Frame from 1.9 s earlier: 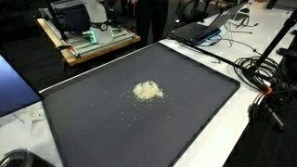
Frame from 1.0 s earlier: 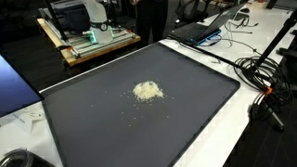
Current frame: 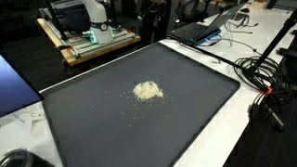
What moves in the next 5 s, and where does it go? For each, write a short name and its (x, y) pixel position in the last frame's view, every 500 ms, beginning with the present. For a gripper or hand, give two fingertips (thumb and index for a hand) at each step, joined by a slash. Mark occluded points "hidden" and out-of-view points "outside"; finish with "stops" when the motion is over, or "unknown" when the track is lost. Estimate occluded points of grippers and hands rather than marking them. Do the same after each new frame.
human hand: outside (145, 1)/(142, 4) (145, 1)/(142, 4) outside outside outside (140, 0)/(138, 3) (143, 8)/(142, 19) (155, 13)/(155, 23) outside outside
gripper: (141, 26)/(155, 26) (153, 39)/(166, 39) (160, 50)/(174, 50) (156, 63)/(170, 61) (143, 72)/(158, 69) (133, 68)/(149, 64) (132, 59)/(148, 53) (111, 61)/(130, 52) (116, 61)/(135, 51) (126, 61)/(145, 51) (128, 62)/(146, 53)

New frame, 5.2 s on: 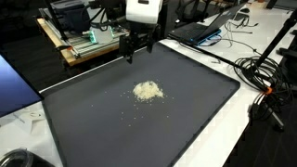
gripper: (129, 62)/(147, 53) (150, 66)/(166, 58) (160, 70)/(172, 67) (166, 72)/(175, 72) (165, 72)/(176, 75) (161, 77)/(174, 78) (145, 84)/(160, 81) (131, 90)/(146, 83) (131, 92)/(143, 83) (133, 91)/(144, 84) (136, 90)/(142, 85)

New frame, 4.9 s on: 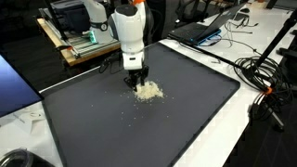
gripper: (135, 91)/(142, 85) (138, 88)/(139, 87) (140, 86)/(141, 86) (141, 85)/(141, 85) (140, 85)/(141, 85) (136, 85)/(144, 81) (133, 76)/(147, 70) (142, 60)/(158, 60) (150, 58)/(165, 63) (154, 63)/(168, 70) (154, 69)/(169, 74)

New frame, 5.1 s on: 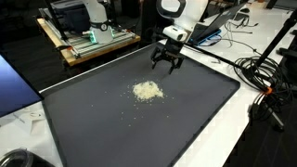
human hand: outside outside outside outside outside (150, 2)/(148, 8) (152, 5)/(150, 12) outside outside outside (138, 1)/(135, 5)
gripper: (153, 69)/(169, 74) (144, 66)/(160, 68) (131, 67)/(148, 65) (130, 69)/(145, 63) (112, 69)/(129, 60) (117, 82)/(133, 68) (127, 97)/(140, 79) (146, 96)/(154, 77) (170, 89)/(168, 72) (173, 83)/(168, 67) (171, 76)/(172, 64)

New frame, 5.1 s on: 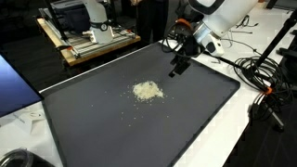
gripper: (170, 76)/(171, 65) (159, 73)/(167, 67) (157, 68)/(169, 65) (147, 71)/(160, 67) (140, 72)/(155, 67) (141, 76)/(155, 71) (141, 89)/(154, 82) (140, 95)/(152, 87) (140, 97)/(151, 88) (144, 97)/(151, 91) (148, 94)/(149, 94)

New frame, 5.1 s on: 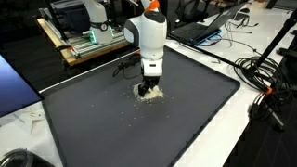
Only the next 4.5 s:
gripper: (148, 94)/(149, 94) (148, 94)/(148, 94) (148, 94)/(148, 94) (148, 94)/(148, 94) (148, 94)/(149, 93) (145, 94)/(151, 89) (140, 91)/(152, 82) (143, 78)/(156, 72) (150, 66)/(162, 63) (155, 54)/(167, 57)

